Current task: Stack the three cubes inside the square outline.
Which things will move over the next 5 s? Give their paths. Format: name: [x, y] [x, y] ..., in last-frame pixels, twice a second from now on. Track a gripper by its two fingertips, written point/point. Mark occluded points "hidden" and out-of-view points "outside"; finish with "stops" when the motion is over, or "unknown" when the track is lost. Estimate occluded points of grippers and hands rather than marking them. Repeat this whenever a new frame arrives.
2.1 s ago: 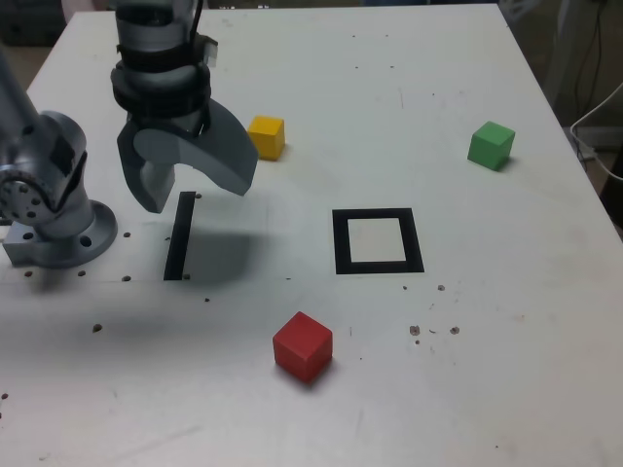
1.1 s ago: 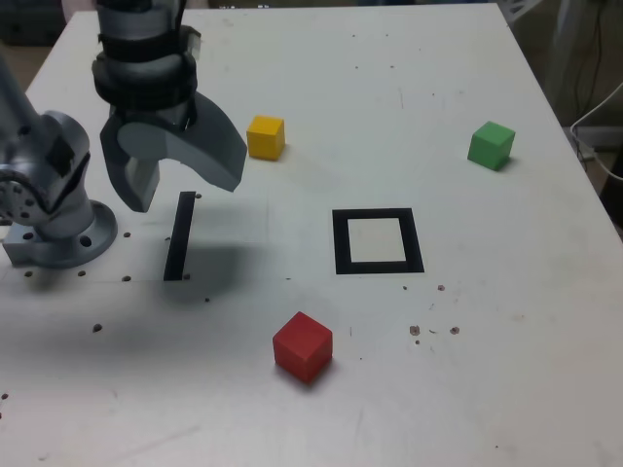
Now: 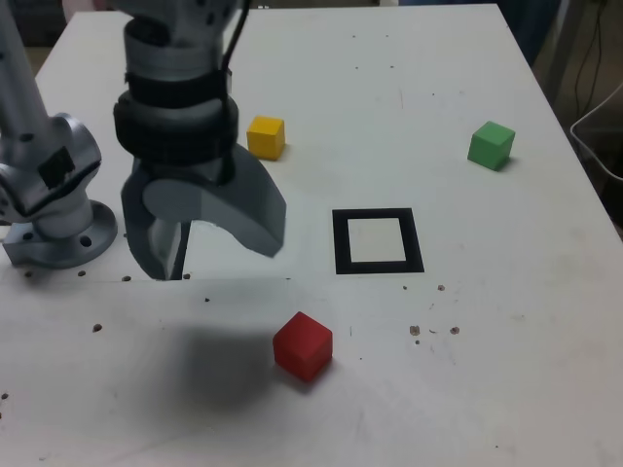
red cube: [303, 347] [303, 347] [303, 347] [303, 347] [302, 349] [300, 351] [302, 334] [306, 292] [310, 250] [349, 218] [374, 215]
gripper: [276, 271]/[175, 261] [318, 306]/[215, 318] [337, 329]/[246, 355] [353, 333]/[280, 362] [312, 331]/[268, 350] [311, 339]/[275, 354] [302, 330]/[279, 339] [295, 281]/[270, 284] [324, 245]/[299, 244] [366, 208]/[343, 209] [382, 213]/[360, 214]

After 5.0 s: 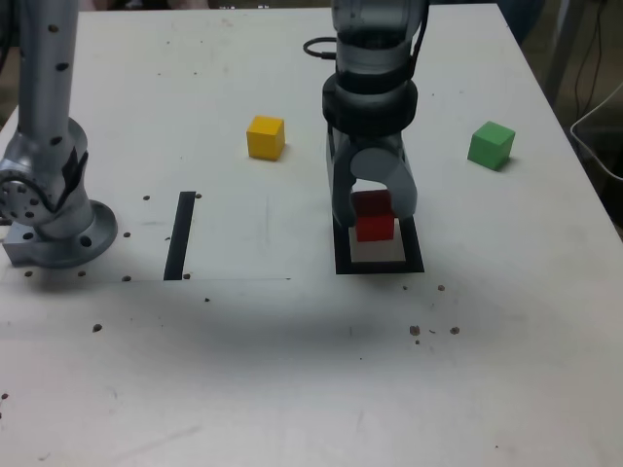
gripper: [382, 213]/[360, 214] [383, 212]/[361, 213] [377, 214]/[356, 215] [423, 216]/[358, 218] [436, 213]/[354, 216] [424, 208]/[342, 210] [403, 174]/[317, 167] [345, 153]/[265, 130] [308, 131]/[232, 109] [306, 117]/[232, 100] [303, 139]/[236, 121]

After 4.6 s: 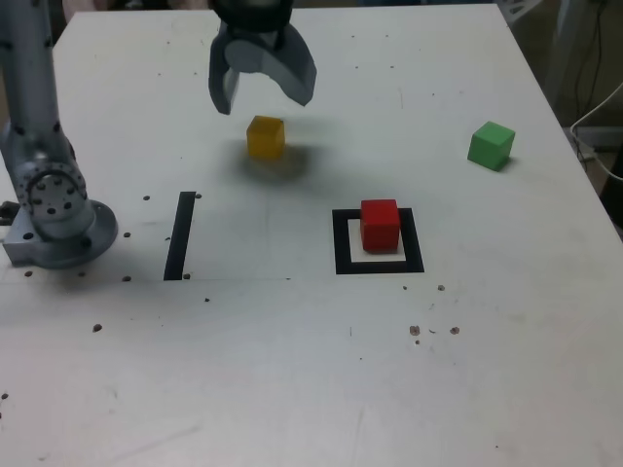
yellow cube: [266, 138] [265, 138] [264, 138] [264, 138] [267, 136] [284, 124] [303, 125] [326, 139] [352, 148] [365, 157] [369, 172]
gripper: [305, 120]/[234, 103] [303, 142]/[237, 124] [290, 152]/[242, 137] [268, 148]/[247, 142] [262, 144]/[254, 142] [282, 129]/[274, 128] [298, 129]/[289, 128] [326, 146]/[316, 145] [343, 150]/[333, 149] [350, 169]/[341, 168] [358, 182]/[349, 180]

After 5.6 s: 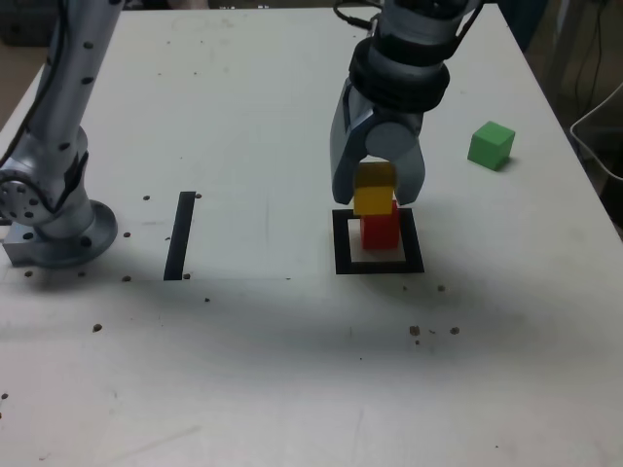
yellow cube: [375, 189] [383, 195] stops
gripper: [363, 194]/[354, 192] [372, 201]/[360, 199] [393, 204]/[364, 200] [431, 208]/[359, 195] [440, 203]/[358, 189] [429, 171]/[346, 162] [442, 150]/[356, 129] [471, 126]/[389, 99] [512, 130]/[435, 98] [537, 136]/[464, 107] [531, 151]/[465, 123]

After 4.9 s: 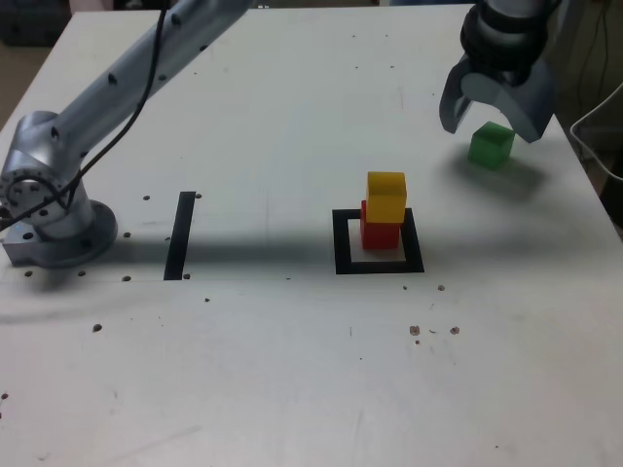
green cube: [492, 146] [492, 146] [490, 146] [488, 145] [486, 145] [480, 133] [453, 111] [411, 106] [367, 112] [377, 127] [369, 140]
gripper: [533, 150]/[466, 121] [524, 154]/[469, 130] [514, 152]/[471, 133] [510, 163]/[469, 144] [494, 151]/[477, 144] [488, 148]/[478, 144] [460, 103]/[449, 100] [405, 103]/[393, 100] [368, 115]/[355, 113] [377, 130]/[364, 129] [364, 145]/[351, 142]

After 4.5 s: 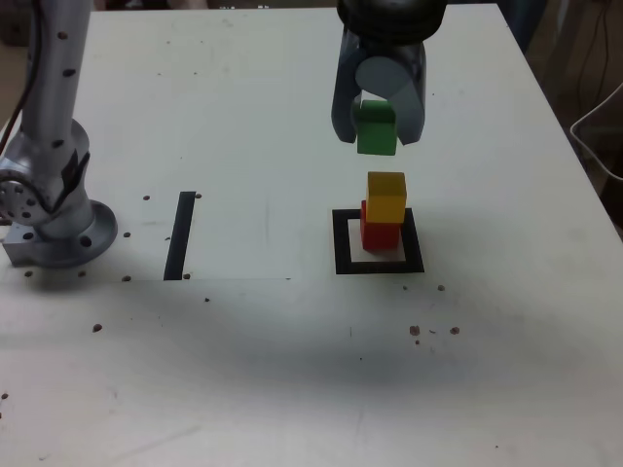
green cube: [377, 127] [369, 140] [372, 146] [378, 151] [384, 156] [388, 167] [389, 172] stops
gripper: [377, 130]/[364, 129] [364, 145]/[351, 142] [374, 150]/[361, 148] [383, 162]/[369, 160] [397, 161]/[373, 157] [443, 173]/[365, 159] [450, 160]/[360, 145] [445, 161]/[355, 145] [411, 149]/[317, 132] [325, 143]/[232, 124] [253, 186]/[165, 163]

